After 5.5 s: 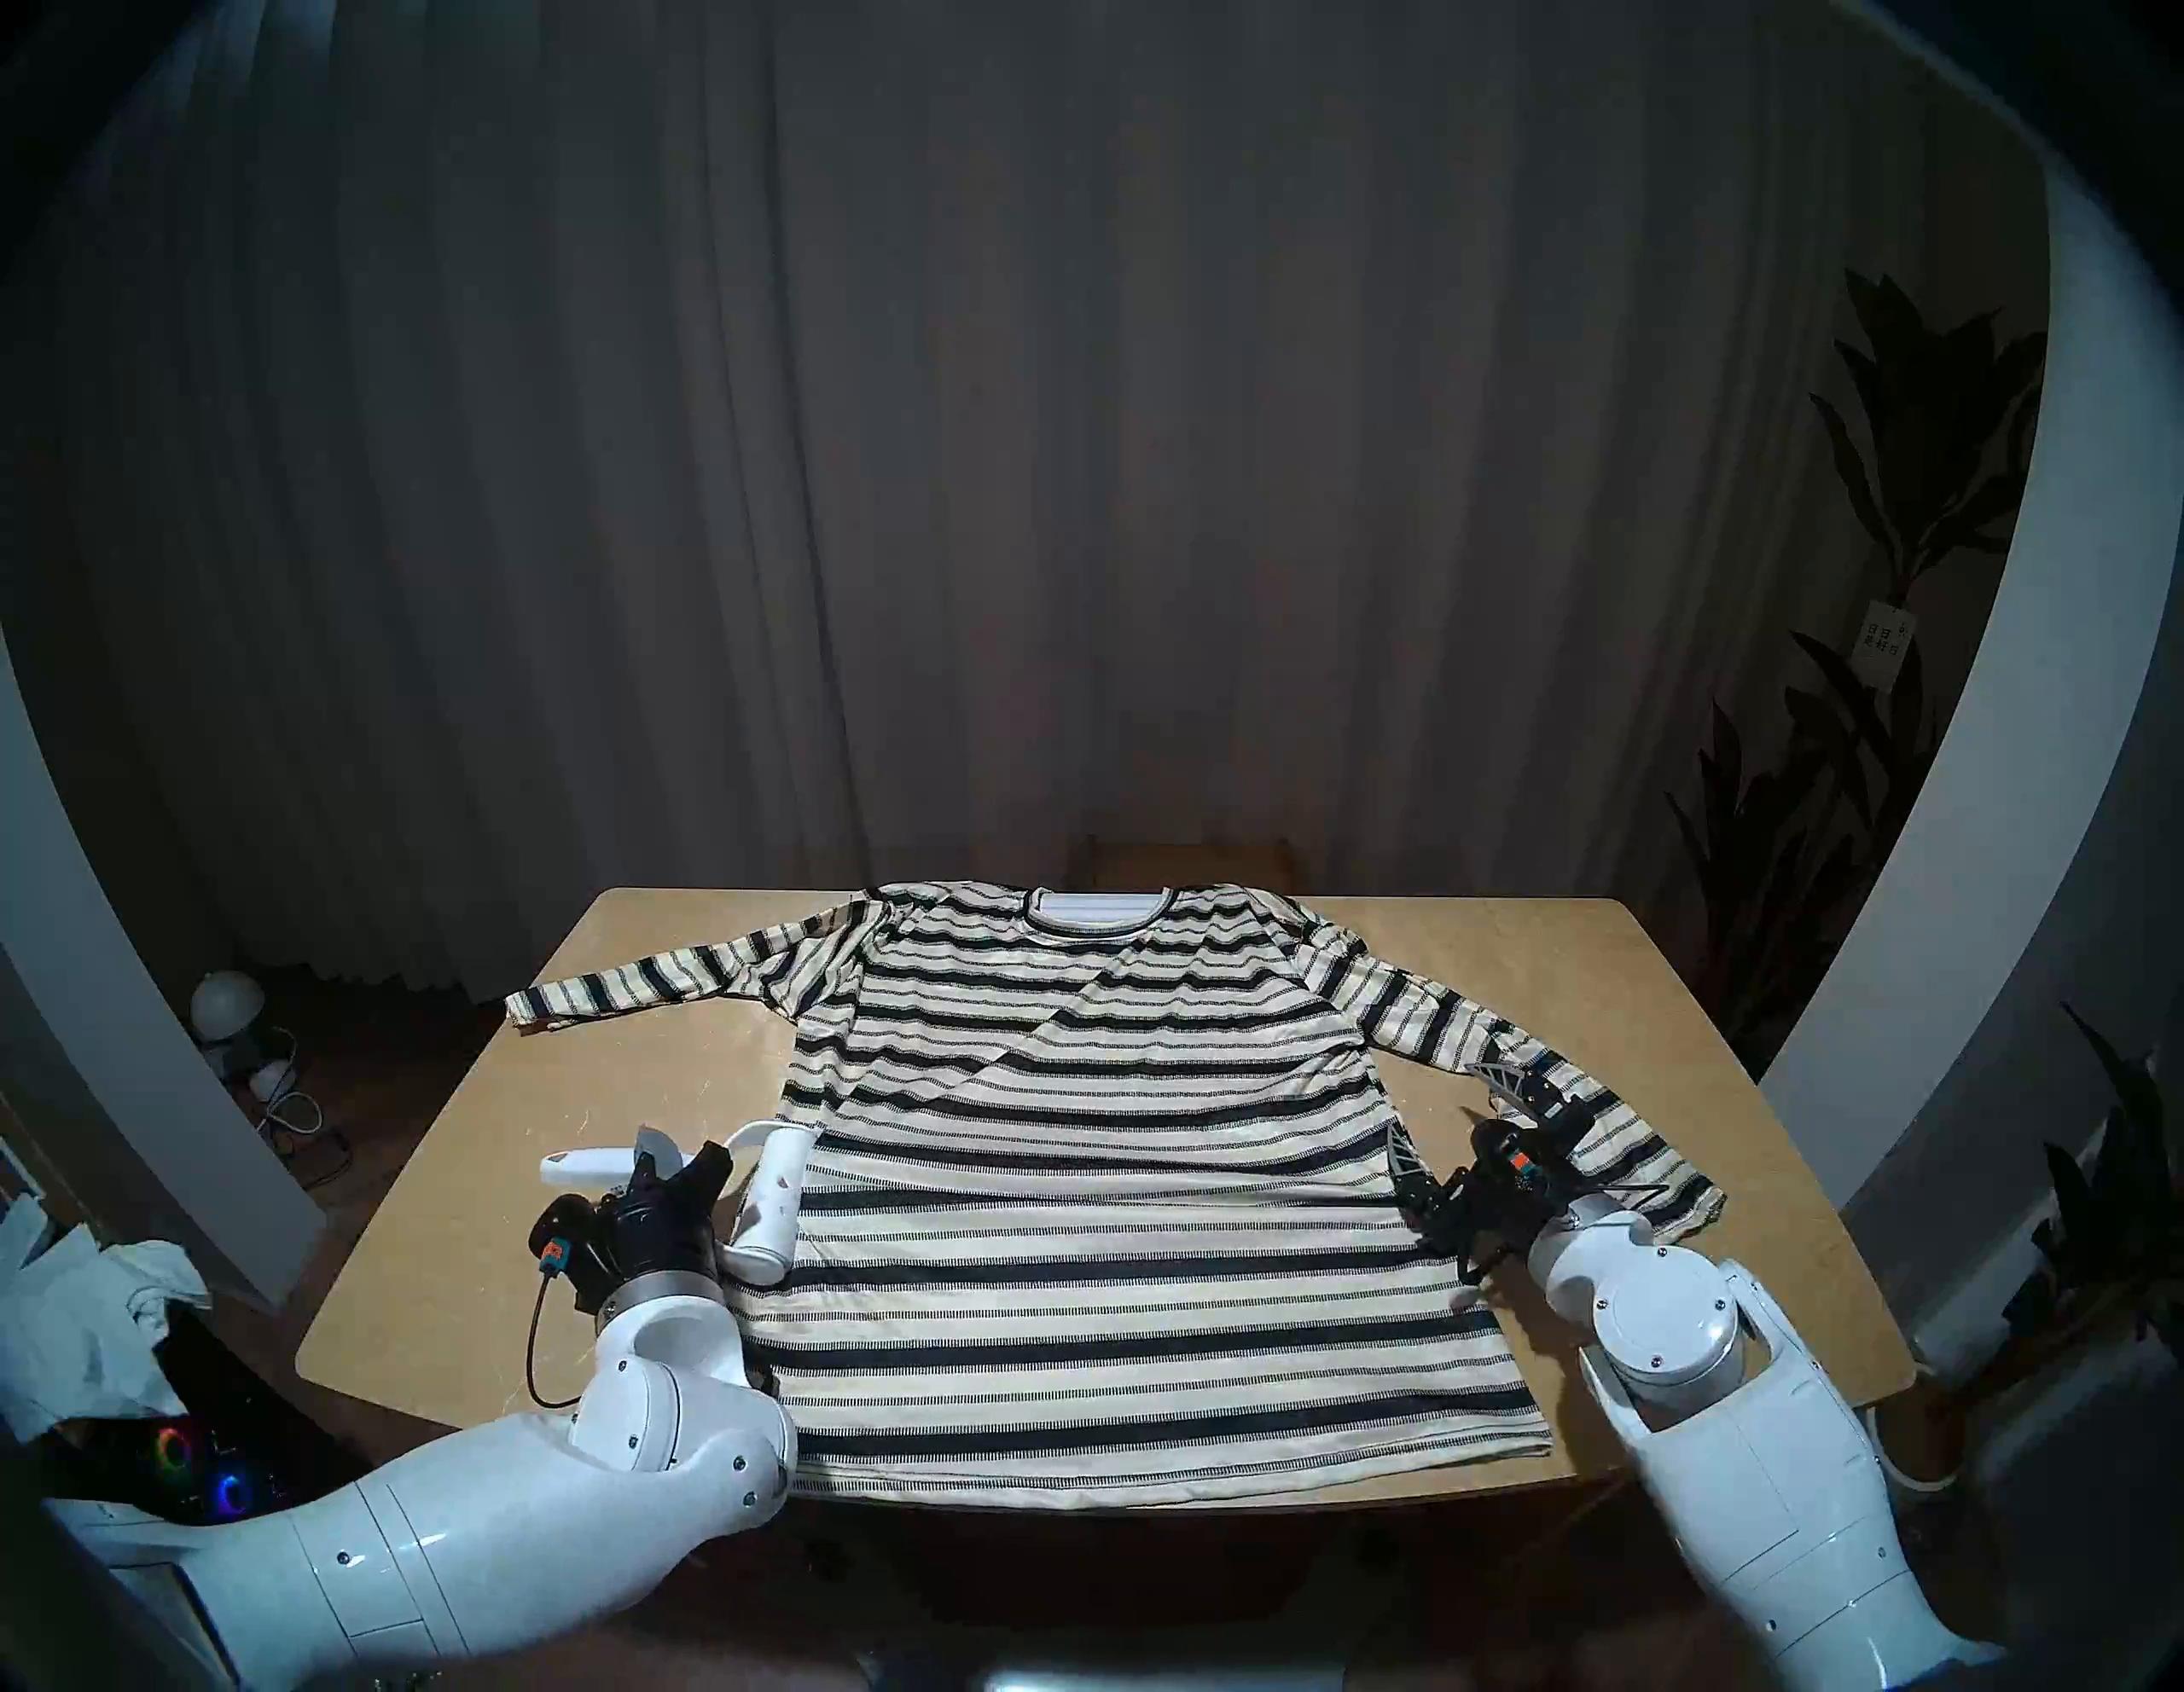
white lint roller: (713, 1190) (695, 1190) (670, 1190) (641, 1189) (605, 1179) (568, 1169) (543, 1147) (536, 1105) (547, 1097) (556, 1092) (571, 1083)
robot's left gripper: (637, 1148)/(648, 1137) (619, 1146)/(630, 1134) (596, 1148)/(607, 1136) (554, 1140)/(565, 1128) (491, 1149)/(500, 1136) (479, 1131)/(487, 1119) (482, 1106)/(487, 1099) (484, 1052)/(487, 1044) (503, 1033)/(505, 1026) stops
robot's right gripper: (1461, 1071)/(1390, 1129) (1463, 1070)/(1392, 1127) (1463, 1070)/(1392, 1127) (1462, 1070)/(1391, 1127) (1463, 1070)/(1392, 1127) (1466, 1068)/(1395, 1125) (1467, 1068)/(1396, 1123) (1461, 1071)/(1391, 1122) (1453, 1086)/(1379, 1136) (1487, 1004)/(1394, 1041) (1447, 990)/(1349, 1012)

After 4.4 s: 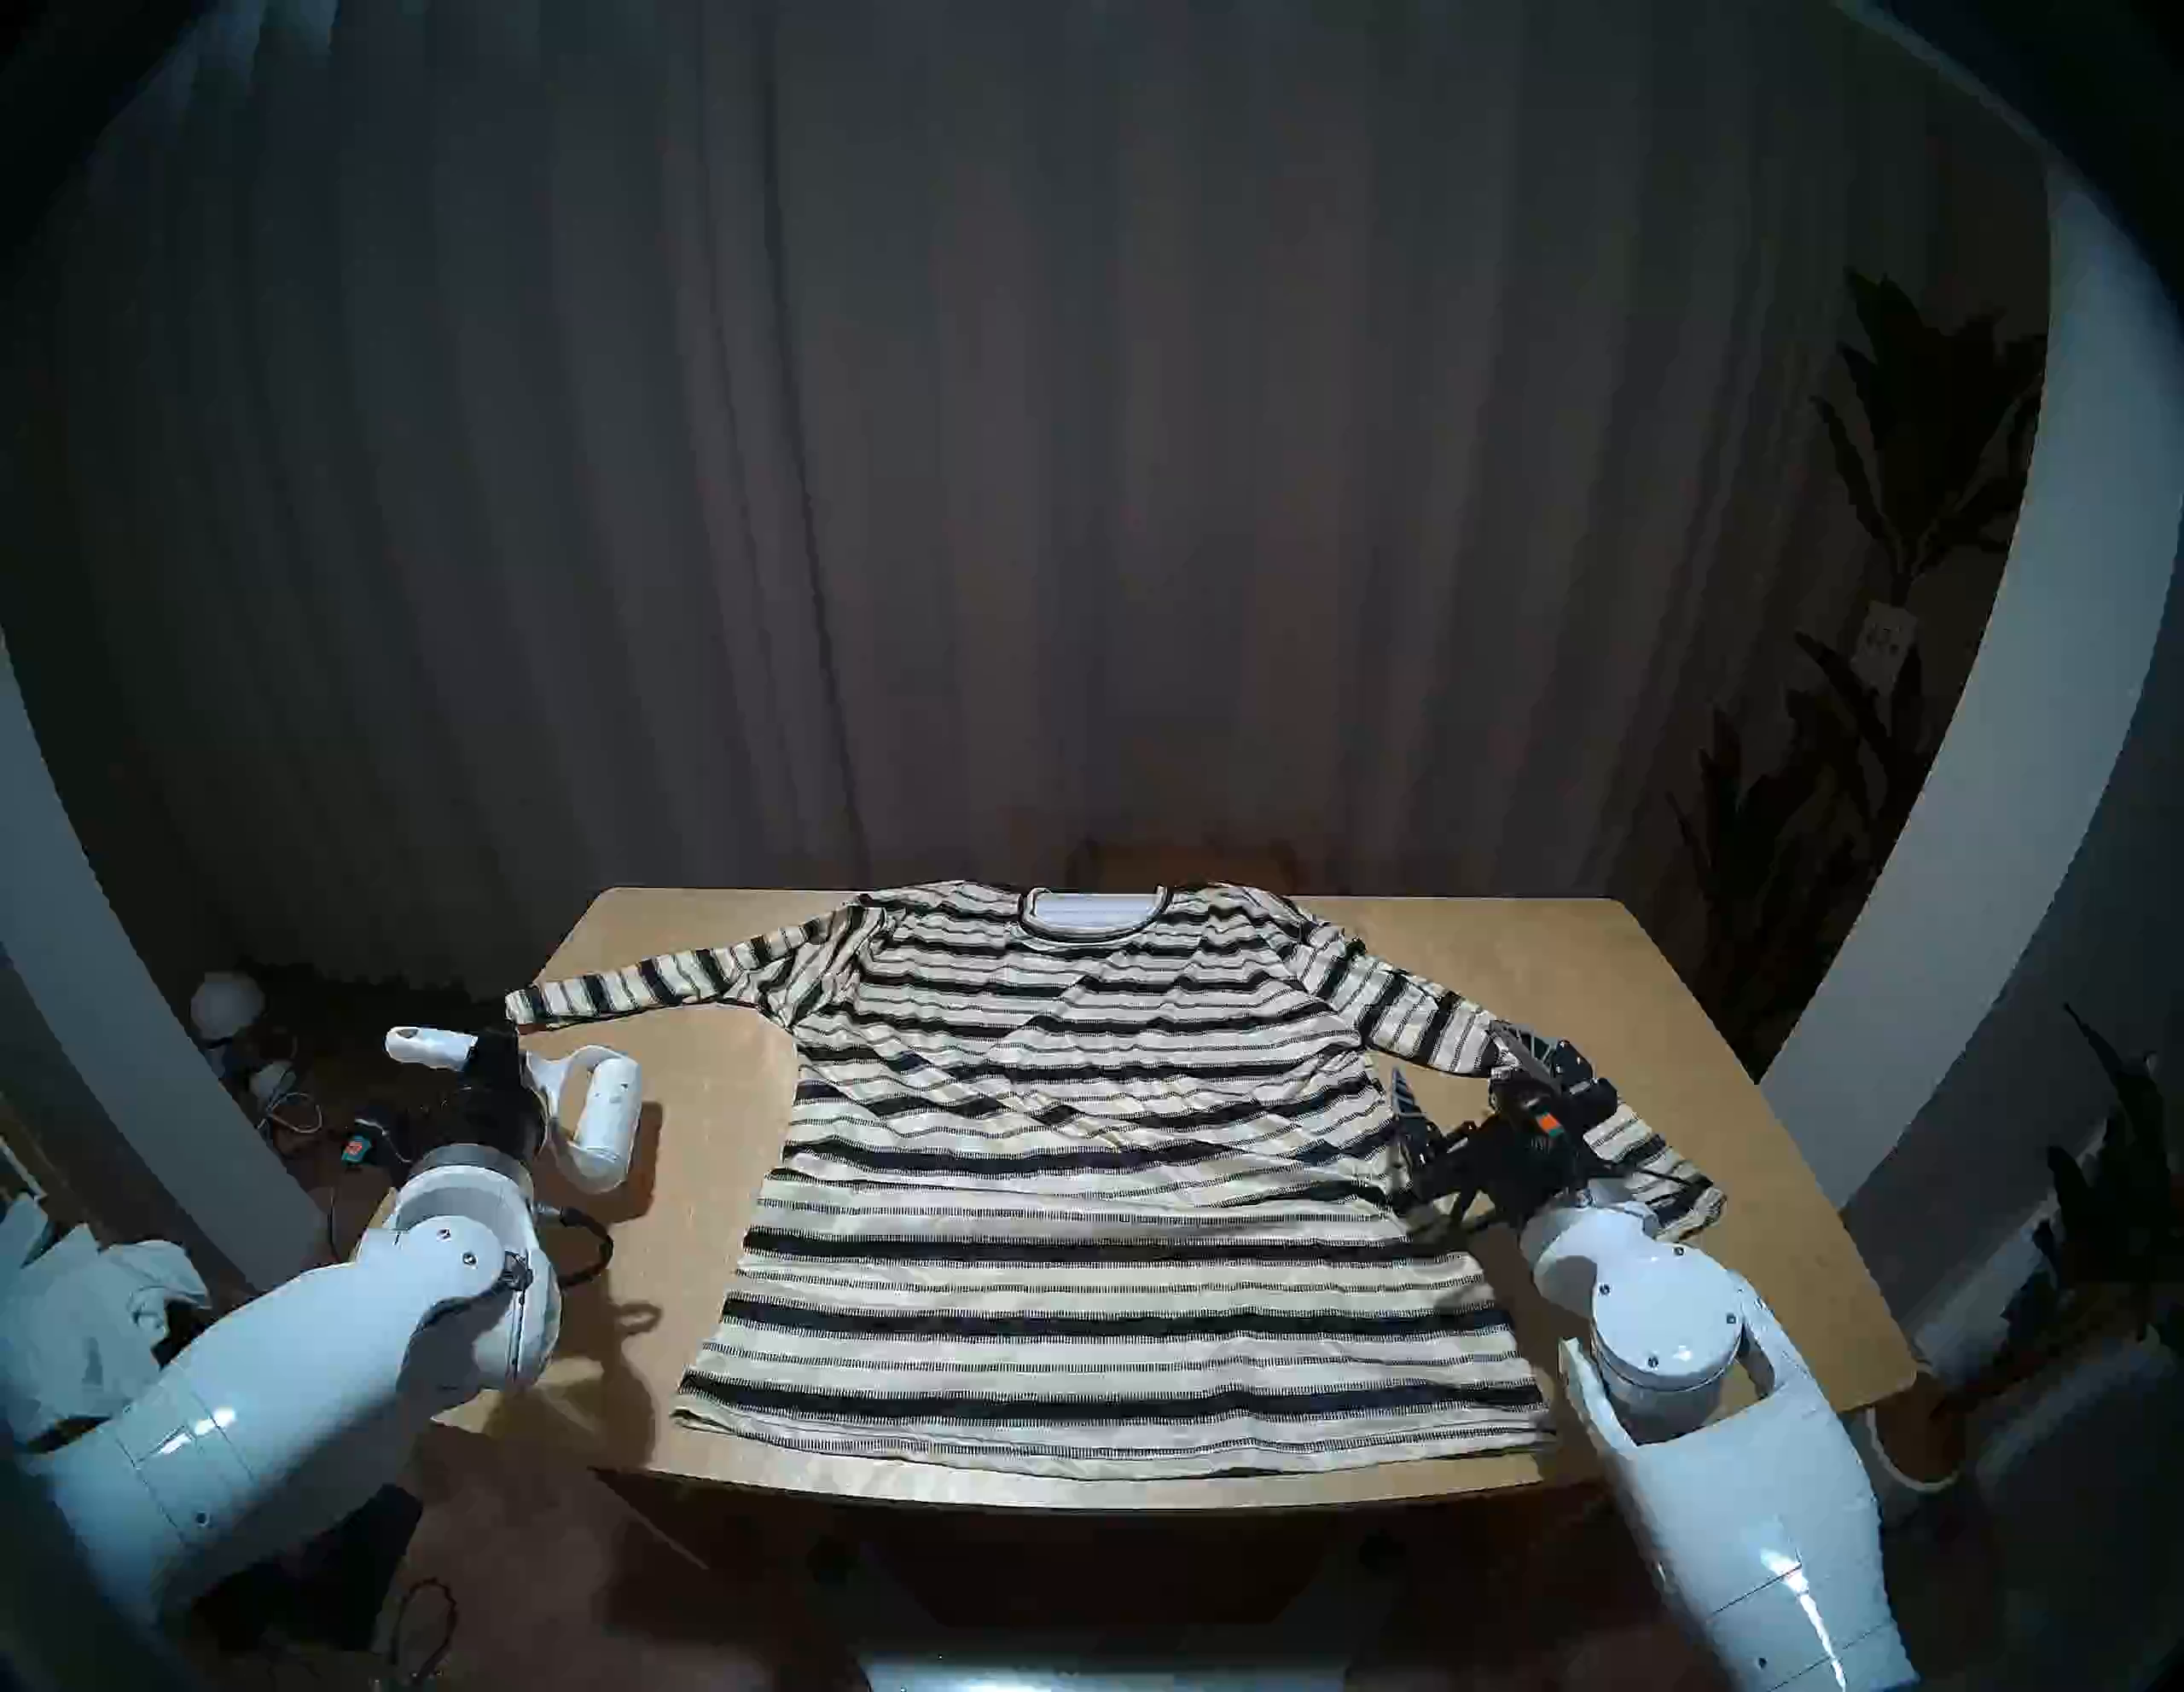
white lint roller: (553, 1095) (567, 1081) (587, 1092) (598, 1086) (609, 1090) (615, 1095) (620, 1099) (623, 1105) (618, 1119) (629, 1126) (635, 1129)
robot's left gripper: (505, 1040)/(506, 1033) (517, 1028)/(517, 1021) (532, 1045)/(531, 1038) (538, 1052)/(534, 1046) (538, 1053)/(533, 1048) (565, 1025)/(560, 1020) (579, 1051)/(575, 1045) (582, 1057)/(578, 1050) (568, 1081)/(563, 1075) (582, 1090)/(577, 1084) (590, 1095)/(586, 1088)
robot's right gripper: (1485, 1027)/(1395, 1067) (1456, 986)/(1359, 1010) (1413, 1008)/(1317, 1022) (1401, 1015)/(1304, 1024) (1407, 1021)/(1307, 1026) (1431, 1037)/(1329, 1037) (1443, 1043)/(1341, 1042) (1455, 1044)/(1353, 1040) stops

